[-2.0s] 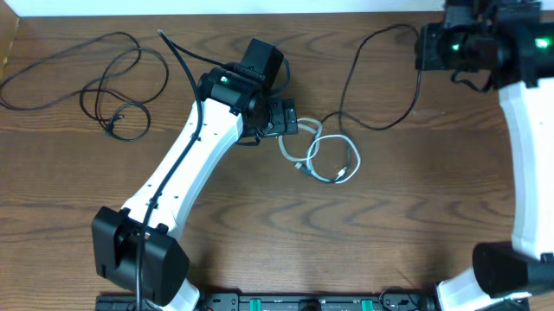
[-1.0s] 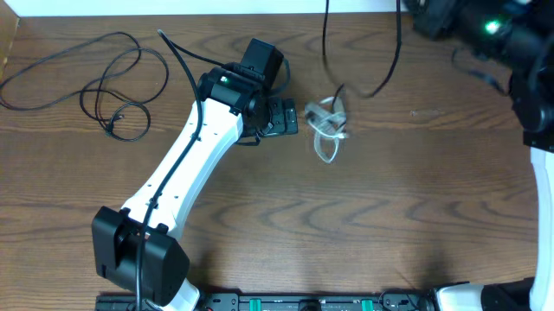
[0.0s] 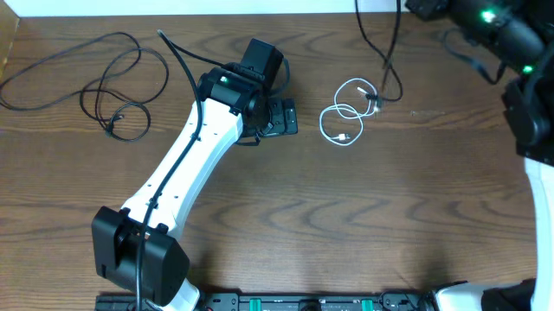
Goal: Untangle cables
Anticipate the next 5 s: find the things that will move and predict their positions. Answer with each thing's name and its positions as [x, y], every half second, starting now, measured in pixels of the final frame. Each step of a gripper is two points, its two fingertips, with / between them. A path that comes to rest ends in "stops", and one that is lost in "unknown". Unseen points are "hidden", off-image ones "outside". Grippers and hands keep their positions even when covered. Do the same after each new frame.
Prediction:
short black cable: [383, 52] [339, 102] [377, 162] [361, 164] [337, 164] [323, 166] [319, 167] [318, 168] [321, 167] [325, 166] [318, 156]
left gripper: [275, 105]/[267, 135] [275, 105]/[267, 135] [277, 105]/[268, 134] [309, 117]/[280, 142] [292, 96]/[273, 139] [288, 87]/[283, 129] [292, 92]/[290, 121] [295, 95]/[294, 115] [296, 90]/[294, 111] [295, 94]/[294, 101] [287, 91]/[286, 96]
right gripper: outside [379, 19]/[380, 24] [382, 86]/[383, 91] [364, 85]/[365, 90] [328, 95]/[329, 100] [303, 99]/[304, 104] [297, 101]/[298, 106] [296, 102]/[297, 107] [301, 103]/[302, 108] [305, 104]/[306, 109] [302, 111]/[305, 125]

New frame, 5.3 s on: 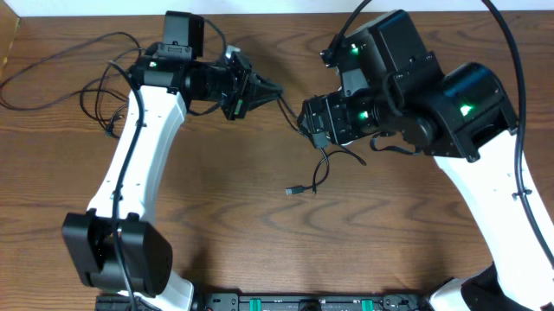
short black cable: [313, 150] hidden hidden [60, 165] [44, 174] [39, 199] [62, 209] [74, 216] stops
left gripper: [282, 89]/[281, 93] [154, 65]/[152, 70] [59, 79]/[57, 84] [20, 86]/[18, 91] [37, 88]/[35, 92] [71, 112]/[68, 115] [119, 144]/[116, 147] [133, 162]/[125, 164] [132, 132]/[106, 141] [48, 162]/[30, 177] [10, 212]/[1, 220]

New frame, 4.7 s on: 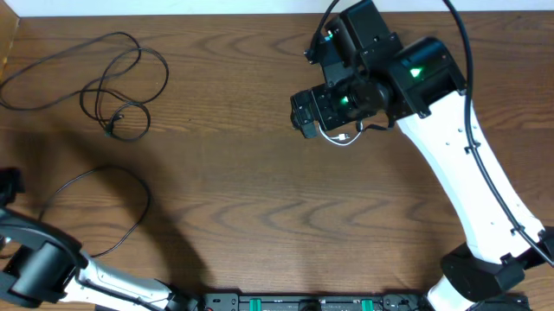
short black cable: [76, 216] [78, 216] [80, 206] [81, 196] [82, 184] [81, 181] [79, 179] stops
left gripper: [12, 195]/[0, 207] [9, 223]/[2, 228] [12, 202]/[6, 207] [15, 180]/[10, 185] [16, 158]/[13, 162] [63, 164]/[53, 178] [109, 169]/[94, 194] [145, 171]/[126, 202] [138, 164]/[123, 187] [124, 148]/[118, 171] [142, 157]/[136, 171]
right gripper: [293, 111]/[298, 130] [289, 112]/[294, 131] [287, 114]/[293, 133] [286, 116]/[291, 135] [284, 117]/[290, 136] [283, 117]/[289, 136] [281, 117]/[287, 136] [281, 117]/[287, 136] [284, 122]/[290, 141] stops

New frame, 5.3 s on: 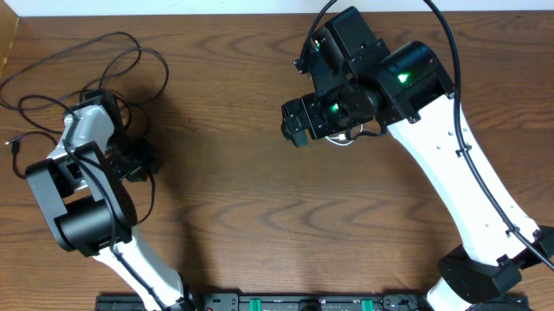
short black cable: [78, 177] [77, 171] stops
left gripper: [152, 163]/[147, 171] [143, 149]/[138, 155] [134, 134]/[130, 140] [141, 123]/[120, 156] [120, 86]/[97, 115] [108, 89]/[91, 110] [120, 110]/[108, 127] [120, 116]/[113, 124] [119, 110]/[113, 116] [112, 87]/[100, 104] [110, 77]/[93, 101]

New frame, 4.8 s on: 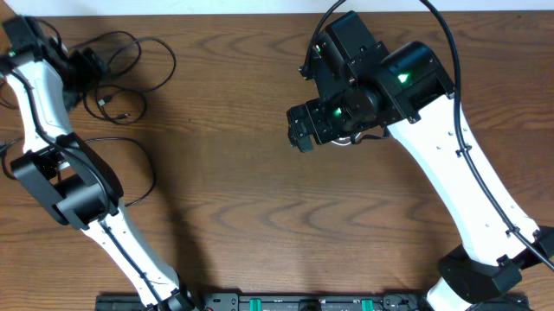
long black cable: [100, 79] [100, 79] [100, 79] [105, 66] stops
left gripper: [107, 69]/[88, 95] [115, 88]/[100, 109] [122, 107]/[112, 124] [123, 86]/[119, 92] [109, 64]/[88, 104] [129, 65]/[104, 108] [142, 113]/[112, 152] [151, 136]/[120, 169] [159, 149]/[128, 178] [164, 158]/[135, 181] [155, 157]/[143, 167]
right gripper: [289, 127]/[295, 146] [288, 126]/[294, 145] [287, 125]/[293, 144] [291, 129]/[297, 148] [289, 125]/[295, 144] [314, 126]/[318, 145] [320, 124]/[323, 143] [317, 118]/[320, 137] [313, 111]/[316, 130] [310, 106]/[313, 125] [309, 107]/[312, 126]

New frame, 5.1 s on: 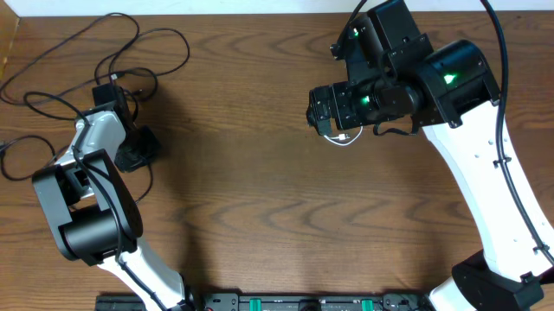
white cable: [348, 112] [348, 112] [348, 112] [348, 112] [348, 112] [348, 112] [348, 112] [348, 115] [352, 119] [350, 126] [338, 132]
short black cable: [76, 168] [78, 165] [79, 159] stops
left gripper: [152, 157]/[145, 163] [155, 148]/[150, 152] [154, 127]/[142, 141] [181, 117]/[162, 134] [248, 121]/[223, 134] [300, 119]/[291, 142] [325, 115]/[316, 136] [325, 120]/[320, 132] [334, 115]/[331, 120] [346, 99]/[346, 104] [343, 99]/[342, 105]
right gripper: [308, 107]/[312, 126] [308, 108]/[312, 127] [310, 110]/[313, 129] [334, 104]/[337, 123] [394, 84]/[393, 105] [385, 88]/[383, 109] [386, 88]/[381, 109] [386, 88]/[381, 108] [383, 86]/[378, 106] [365, 86]/[361, 106] [346, 91]/[345, 111]

